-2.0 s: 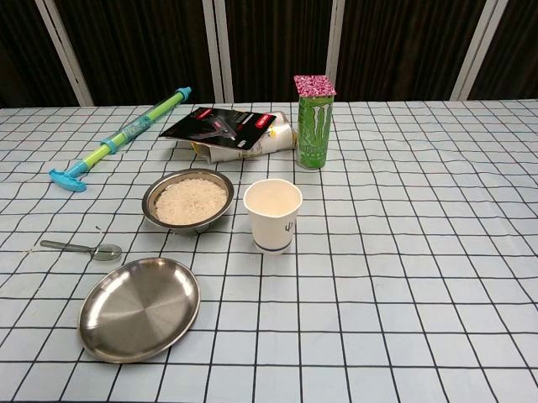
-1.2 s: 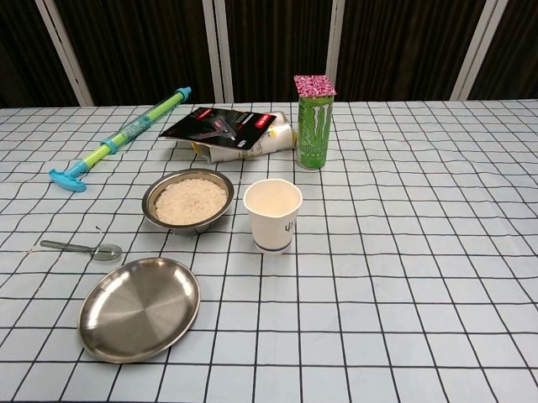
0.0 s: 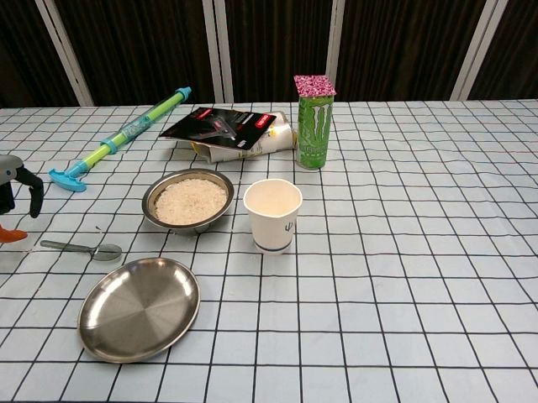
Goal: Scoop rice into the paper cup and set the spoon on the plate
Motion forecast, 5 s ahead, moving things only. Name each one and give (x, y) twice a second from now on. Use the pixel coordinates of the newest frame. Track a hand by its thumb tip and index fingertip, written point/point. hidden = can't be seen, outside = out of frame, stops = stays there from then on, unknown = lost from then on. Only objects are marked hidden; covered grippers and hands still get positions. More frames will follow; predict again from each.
clear plastic spoon: (86, 249) (86, 249) (86, 249) (87, 249) (87, 244) (73, 214) (68, 181) (94, 163) (123, 161) (139, 151) (159, 153)
robot hand with orange thumb: (25, 235)/(34, 216) (47, 243)/(55, 225) (53, 248)/(61, 231) (60, 250)/(65, 239) (60, 247)/(63, 237) (44, 216)/(47, 206) (37, 180)/(41, 170) (63, 154)/(67, 145) (96, 145)/(101, 138) (116, 132)/(121, 125) (141, 131)/(146, 125)

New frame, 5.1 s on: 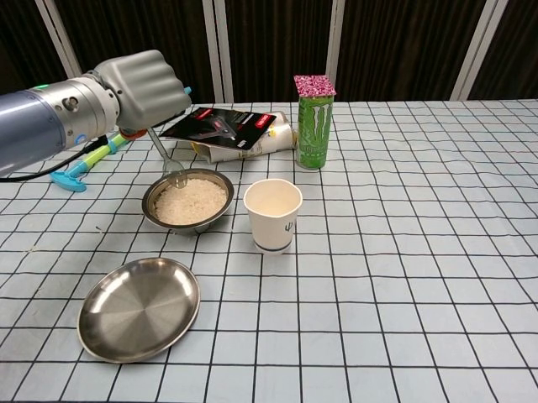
clear plastic spoon: (163, 154) (171, 171) (173, 183) (171, 196) (177, 203) (170, 196) (168, 185) (174, 171) (196, 159) (226, 159) (240, 162)
robot hand with orange thumb: (146, 131)/(151, 125) (158, 149)/(166, 144) (155, 164)/(163, 158) (147, 184)/(154, 176) (153, 194)/(159, 185) (142, 184)/(147, 177) (136, 176)/(140, 168) (141, 164)/(145, 155) (162, 150)/(165, 141) (191, 146)/(196, 137) (210, 143)/(216, 134)

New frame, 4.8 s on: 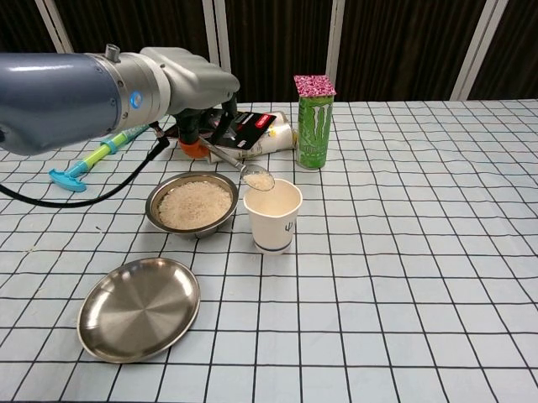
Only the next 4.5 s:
clear plastic spoon: (240, 166) (240, 155) (255, 158) (268, 152) (265, 155) (252, 156) (190, 180) (130, 227) (132, 277) (141, 292)
robot hand with orange thumb: (208, 150)/(213, 141) (214, 131)/(221, 123) (240, 128)/(248, 122) (256, 124)/(267, 118) (254, 128)/(265, 122) (233, 126)/(241, 119) (162, 164)/(168, 154) (97, 223)/(103, 212) (86, 279)/(95, 256) (81, 265)/(100, 226)

